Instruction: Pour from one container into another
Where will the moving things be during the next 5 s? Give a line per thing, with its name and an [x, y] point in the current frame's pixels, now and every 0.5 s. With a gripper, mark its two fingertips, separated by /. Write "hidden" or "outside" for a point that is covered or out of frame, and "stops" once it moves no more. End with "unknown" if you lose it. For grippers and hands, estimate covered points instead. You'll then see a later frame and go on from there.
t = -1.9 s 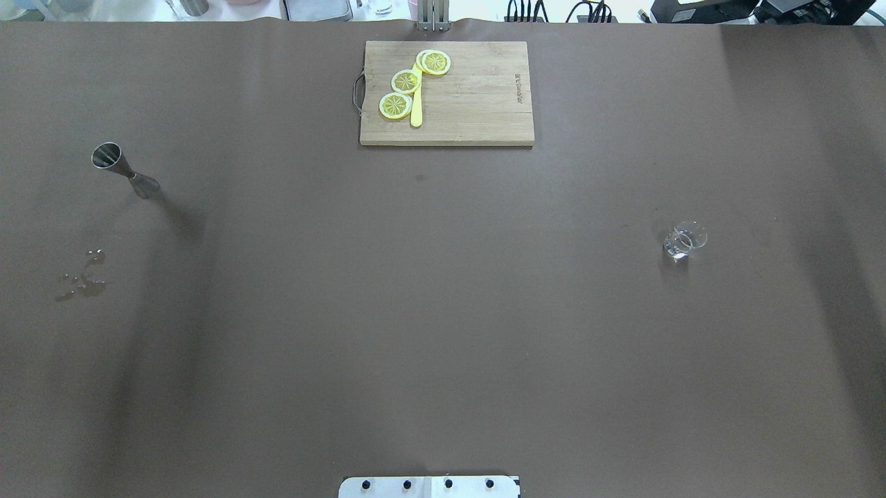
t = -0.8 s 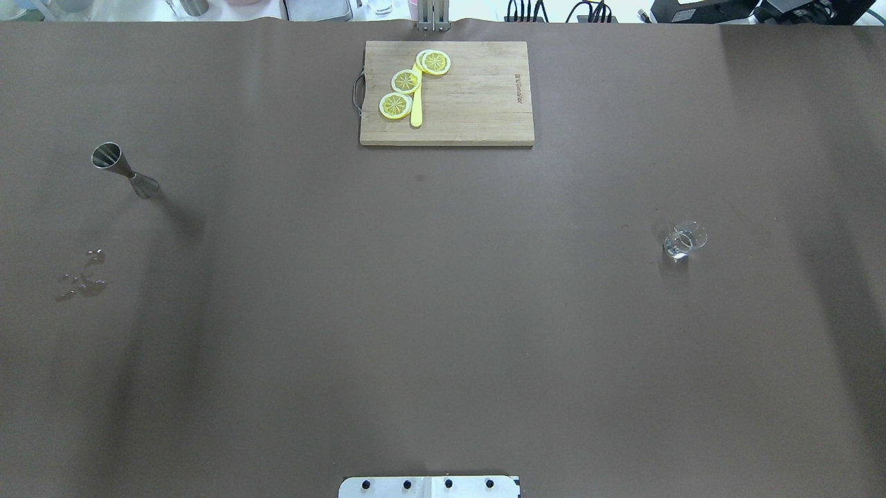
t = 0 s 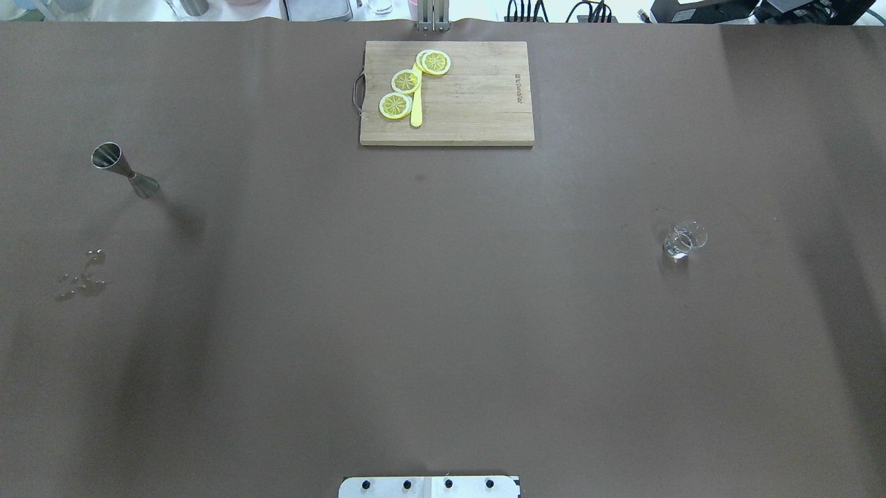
robot's left gripper: outside outside outside outside outside outside outside/[22, 116] [15, 157]/[78, 151] [49, 175]/[108, 170] [67, 178]/[124, 173] [80, 165]/[135, 158]
robot's right gripper: outside outside outside outside outside outside outside outside outside [881, 244]/outside [862, 246]/outside

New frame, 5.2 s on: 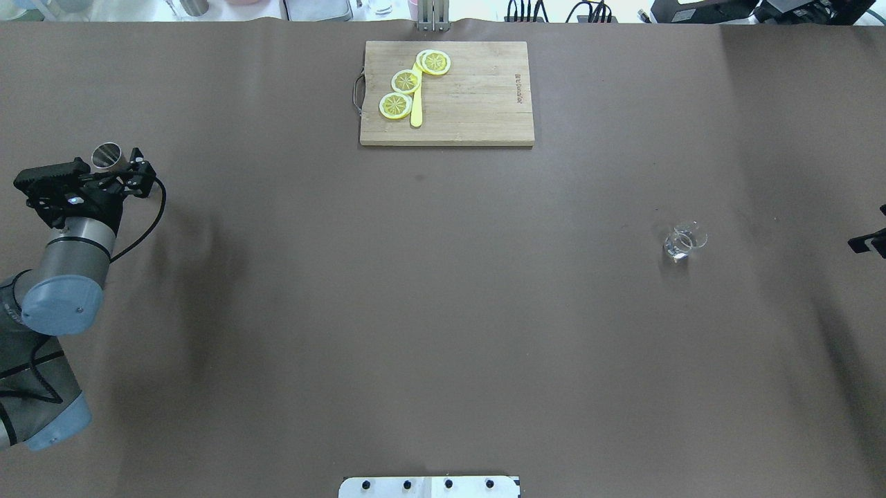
robot's left gripper: [85, 159]/[139, 151] [96, 151]/[149, 143] [94, 143]/[147, 133] [92, 149]/[143, 138] [102, 162]/[152, 150] [105, 166]/[151, 156] [112, 168]/[148, 160] [120, 166]/[144, 161] [128, 165]/[139, 162] [131, 163]/[142, 161] [133, 158]/[145, 155]
robot's right gripper: [851, 246]/[881, 214] [823, 245]/[848, 210] [786, 249]/[810, 214] [740, 250]/[766, 219] [699, 249]/[725, 218] [685, 264]/[710, 231] [670, 267]/[692, 231] [669, 266]/[692, 229] [669, 258]/[691, 223] [665, 247]/[686, 215] [667, 247]/[687, 216]

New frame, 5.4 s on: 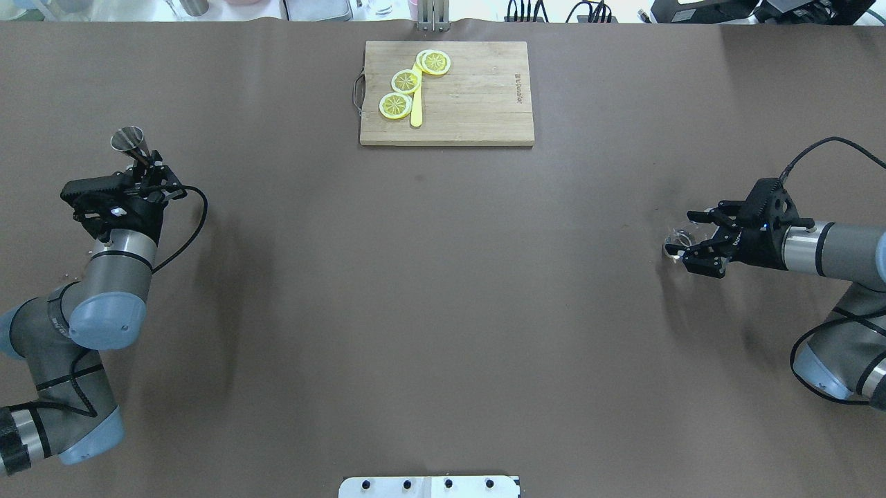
steel jigger: [143, 156] [189, 154] [257, 158] [313, 168] [385, 190] [440, 219] [461, 230] [474, 231] [479, 232] stops
small clear glass measuring cup: [684, 242] [684, 242] [684, 242] [684, 243] [684, 243] [682, 215] [668, 183] [647, 181] [633, 198] [611, 214] [586, 230]
robot's left gripper: [147, 155]/[159, 154] [188, 158]/[200, 160] [260, 164]/[272, 168] [306, 170]/[316, 175] [385, 197]/[393, 206] [435, 228]/[440, 240] [460, 230]/[464, 243] [471, 235]/[475, 247] [476, 236]/[480, 248] [477, 242]/[481, 253] [477, 244]/[481, 256]
robot's right gripper: [666, 247]/[686, 217] [667, 249]/[686, 220] [667, 249]/[684, 224] [668, 249]/[681, 229] [666, 252]/[678, 233] [670, 223]/[681, 204] [651, 190]/[663, 170] [636, 196]/[651, 174] [620, 216]/[637, 194] [597, 224]/[615, 202] [575, 251]/[593, 226]

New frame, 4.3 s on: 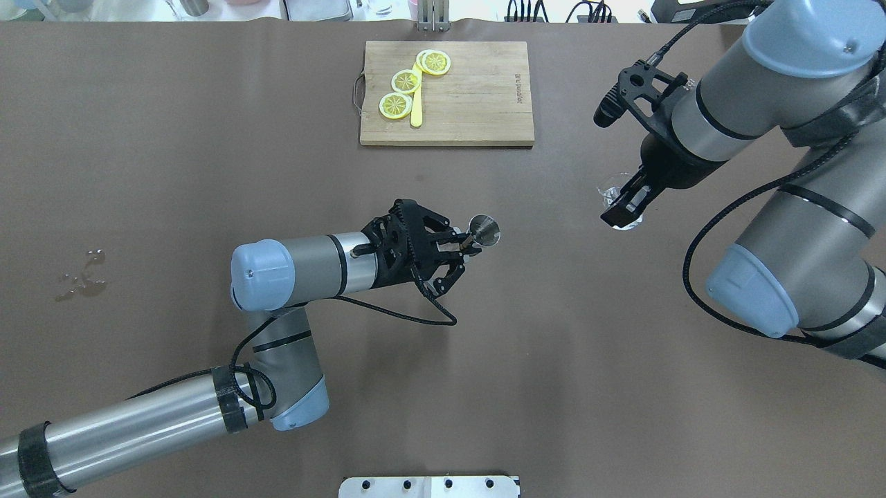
small clear glass measuring cup: [622, 206] [598, 224] [571, 237] [546, 242] [524, 237] [511, 234] hidden hidden hidden hidden hidden
robot's right gripper: [606, 220]/[624, 198] [585, 238]/[604, 213] [560, 260]/[579, 235] [536, 256]/[555, 232] [515, 249]/[535, 225] [512, 256]/[532, 233] stops

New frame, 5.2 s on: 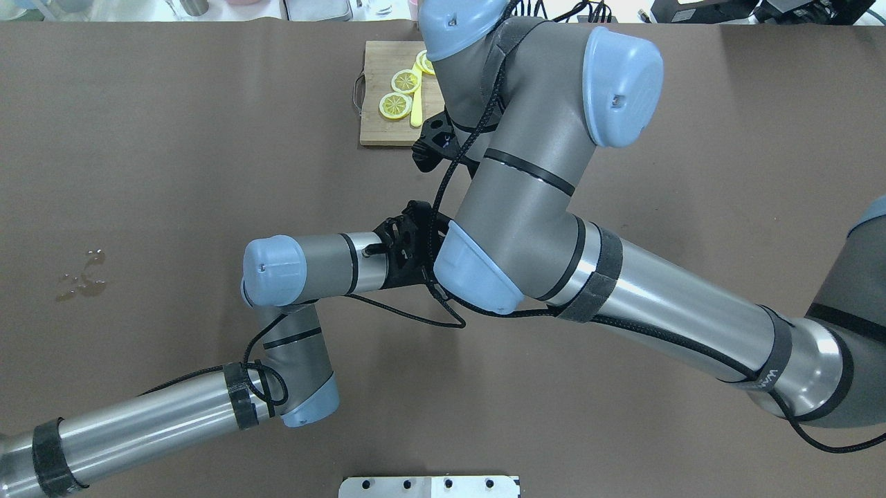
steel jigger: hidden [490, 239] [493, 239] [497, 237] [490, 232] [445, 237] [371, 248] [286, 242] [231, 200] [197, 167] [174, 151]
small clear glass measuring cup: hidden hidden [551, 230] [586, 215] [649, 197] [733, 196] [781, 206] [789, 219] [793, 226] [790, 233] [788, 238]
robot's left gripper: [487, 244]/[490, 256] [487, 244]/[490, 256] [490, 245]/[493, 257] [494, 243]/[498, 256] [490, 235]/[493, 248] [450, 240]/[453, 253] [385, 251]/[388, 265] [299, 245]/[304, 259] [243, 196]/[253, 206] [206, 158]/[219, 165] [177, 144]/[191, 148]
robot's right gripper: [514, 259]/[532, 233] [523, 257]/[540, 231] [541, 255]/[557, 228] [573, 232]/[587, 205] [637, 221]/[649, 196] [719, 212]/[731, 189] [762, 224]/[774, 202] [771, 233]/[782, 214] [774, 237]/[785, 217] [776, 240]/[787, 220] [773, 245]/[783, 225]

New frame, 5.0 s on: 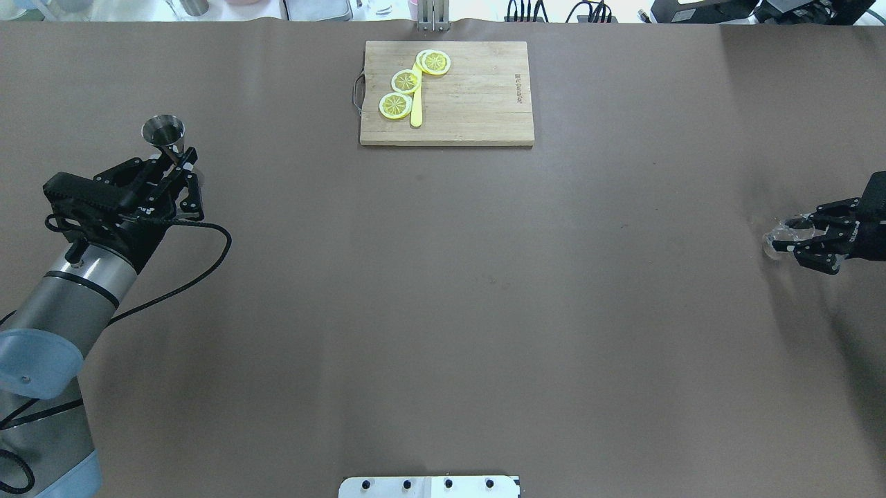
steel jigger: [176, 151] [153, 148] [146, 149] [149, 152] [152, 152] [153, 150] [155, 152] [161, 154] stops
robot's left gripper: [179, 146]/[193, 150] [150, 139]/[165, 140] [142, 150]/[156, 150] [137, 156]/[150, 153] [154, 146]/[166, 143] [150, 147]/[162, 143] [153, 150]/[164, 145] [162, 152]/[172, 147] [161, 152]/[172, 148] [155, 155]/[175, 147] [140, 162]/[189, 146]
robot's right gripper: [773, 244]/[783, 224] [772, 246]/[782, 226] [774, 253]/[787, 227] [779, 264]/[796, 226] [813, 270]/[827, 231] [842, 271]/[857, 239] [855, 255]/[878, 233] outside outside outside outside

